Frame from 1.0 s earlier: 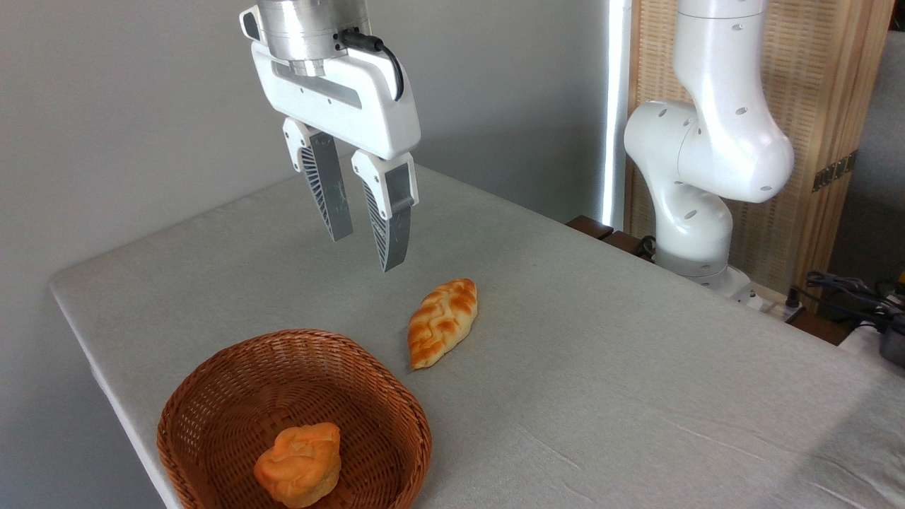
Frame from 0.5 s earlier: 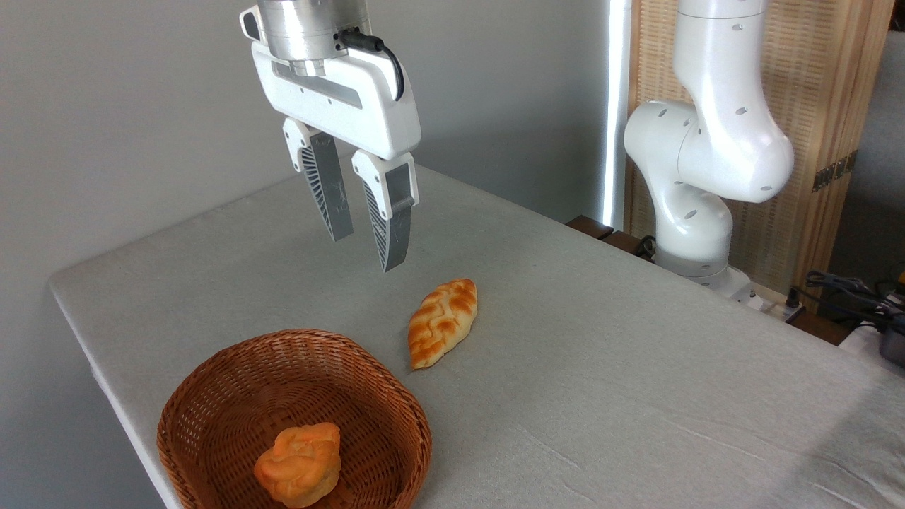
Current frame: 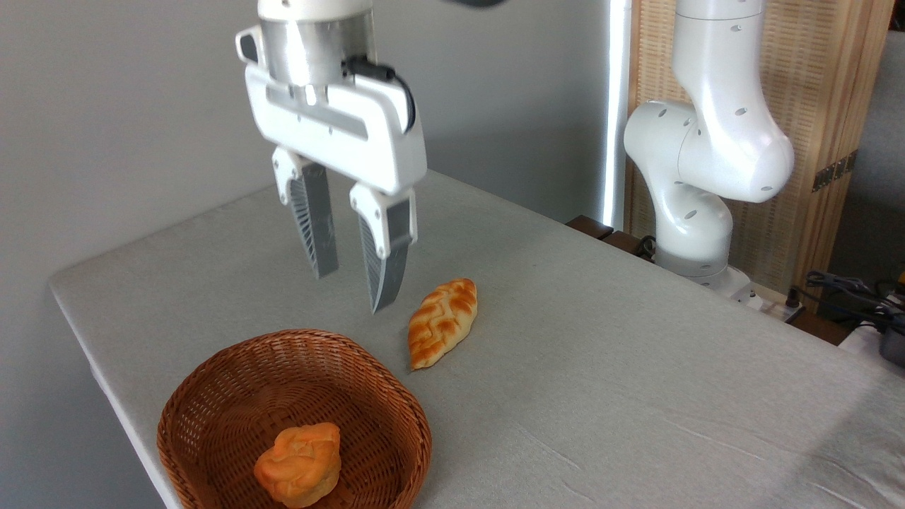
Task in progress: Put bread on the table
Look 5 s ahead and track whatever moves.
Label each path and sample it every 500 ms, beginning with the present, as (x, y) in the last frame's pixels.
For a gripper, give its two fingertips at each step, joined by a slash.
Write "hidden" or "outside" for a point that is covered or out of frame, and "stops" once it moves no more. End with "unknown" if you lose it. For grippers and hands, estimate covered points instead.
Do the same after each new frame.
orange muffin-shaped bread: (300, 464) (300, 464) (300, 464) (297, 461) (298, 464) (299, 466) (300, 469) (301, 470) (333, 428) (372, 374) (417, 344)
robot gripper: (327, 274)/(382, 310) (296, 397)/(349, 443) (296, 436)/(345, 481) (291, 433)/(341, 476) (293, 435)/(340, 476) (295, 438)/(340, 476) (297, 440)/(337, 474) (302, 441)/(331, 468) (335, 398)/(360, 421) (376, 344)/(397, 364) (422, 315)/(441, 334)

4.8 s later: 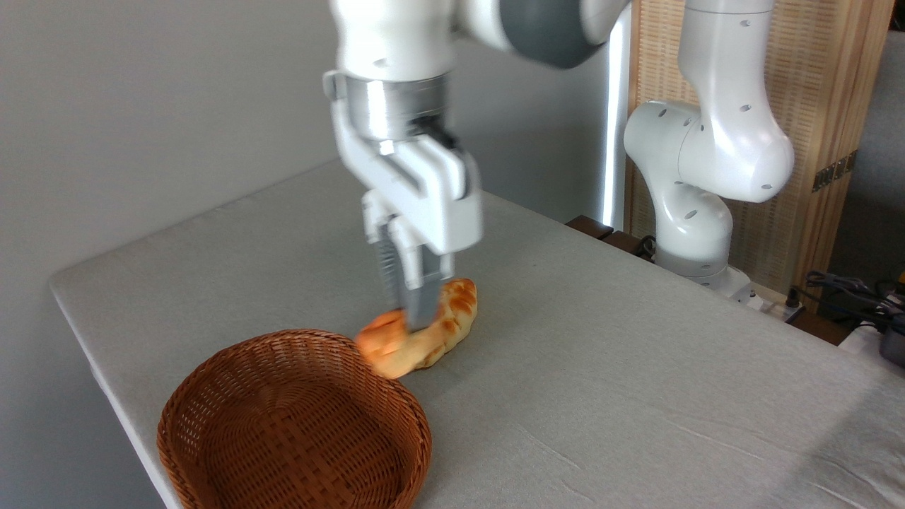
orange muffin-shaped bread: (396, 342) (449, 346) (500, 357) (532, 388) stops
robot gripper: (400, 311)/(420, 329) (454, 320)/(472, 340) (496, 327)/(514, 349) (481, 317)/(504, 346) (405, 267)/(444, 300) (344, 255)/(395, 289) (351, 267)/(404, 300) (356, 239)/(408, 273) (354, 235)/(406, 268) (350, 239)/(402, 272) (348, 242)/(399, 274)

